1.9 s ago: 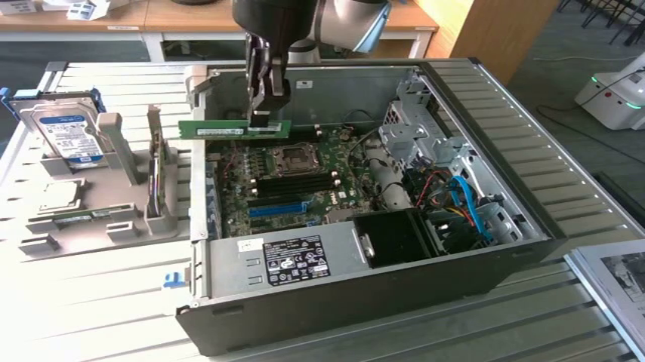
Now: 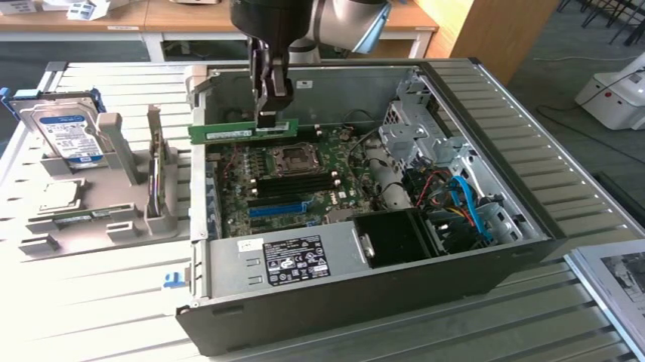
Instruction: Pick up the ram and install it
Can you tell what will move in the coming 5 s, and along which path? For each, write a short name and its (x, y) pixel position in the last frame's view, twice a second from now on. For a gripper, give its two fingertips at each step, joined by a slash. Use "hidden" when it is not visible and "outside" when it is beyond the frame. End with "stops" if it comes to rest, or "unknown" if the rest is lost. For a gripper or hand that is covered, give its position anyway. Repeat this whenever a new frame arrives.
green RAM stick: (243, 131) (248, 131) (254, 131) (261, 131) (269, 130) (277, 129) (285, 128) (292, 128) (296, 128) (299, 128) (301, 128)
black robot gripper: (266, 127)/(268, 122) (271, 127)/(272, 122) (278, 126)/(279, 121) (285, 126)/(286, 121) (294, 125)/(295, 120) (303, 125)/(304, 120) (310, 124)/(311, 119) (317, 124)/(317, 119) (321, 124)/(321, 119) stops

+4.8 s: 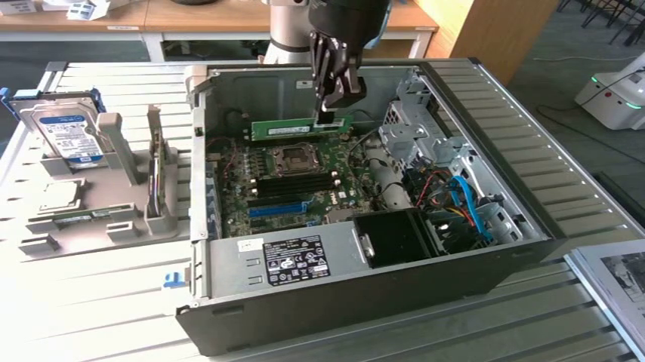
green RAM stick: (301, 128) (301, 129) (301, 131) (301, 133) (301, 135) stops
black robot gripper: (326, 124)/(326, 119) (326, 125)/(326, 120) (325, 127)/(325, 122) (324, 129)/(324, 124) (324, 131)/(324, 126) stops

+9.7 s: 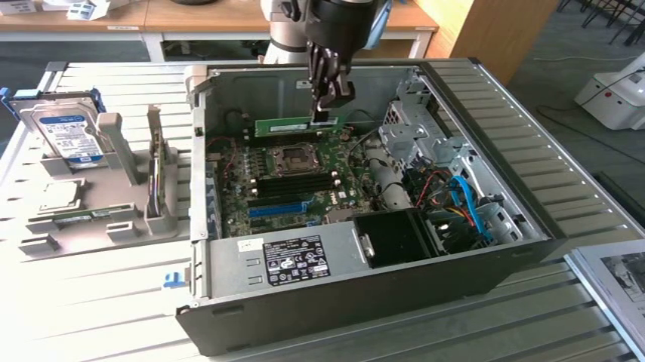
green RAM stick: (299, 127) (300, 126) (300, 126) (300, 126) (300, 127) (300, 128) (300, 131) (300, 133) (300, 136) (299, 139) (299, 142)
black robot gripper: (321, 122)/(321, 117) (321, 122)/(321, 117) (321, 122)/(321, 117) (321, 122)/(321, 117) (321, 123)/(321, 118) (321, 124)/(321, 119) (321, 127)/(321, 122) (320, 130)/(320, 125) (320, 133)/(320, 128) stops

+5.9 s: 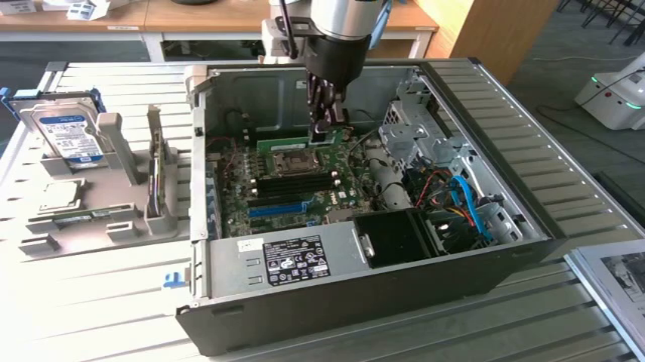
green RAM stick: (298, 146) (298, 148) (298, 151) (298, 153) (298, 155) (297, 157) (297, 159) (297, 161) (297, 163) stops
black robot gripper: (319, 142)/(319, 137) (319, 145)/(319, 140) (318, 148)/(318, 143) (318, 150)/(318, 145) (317, 152)/(317, 147) (316, 154)/(316, 149) (316, 156)/(316, 151) (316, 158)/(316, 153) (316, 160)/(316, 155) stops

